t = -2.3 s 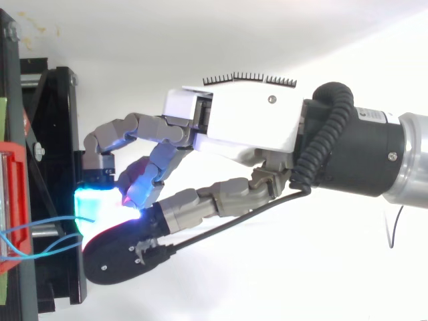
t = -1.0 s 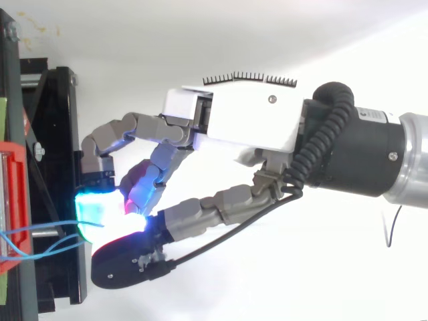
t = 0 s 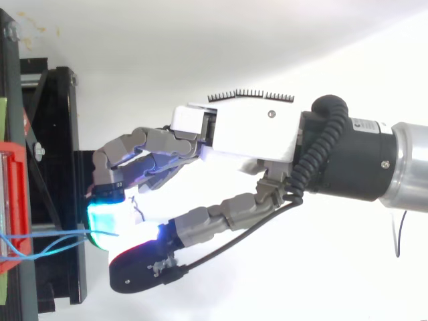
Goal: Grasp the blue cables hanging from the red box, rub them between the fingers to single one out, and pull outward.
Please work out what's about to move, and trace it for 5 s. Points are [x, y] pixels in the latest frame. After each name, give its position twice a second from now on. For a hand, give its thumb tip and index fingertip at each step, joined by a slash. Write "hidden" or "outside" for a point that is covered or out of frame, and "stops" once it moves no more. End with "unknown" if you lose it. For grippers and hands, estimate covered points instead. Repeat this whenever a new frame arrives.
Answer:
short blue cable: [59, 233] [72, 237] [81, 226] [83, 222] stops
long kinked blue cable: [84, 231] [86, 220] [78, 200] stops
curved blue cable: [69, 247] [75, 253] [75, 261] [70, 255] stops
five-fingered robot hand: [109, 265]/[107, 249] [138, 261]/[135, 251] [159, 239]/[154, 234] [163, 232]/[156, 228] stops

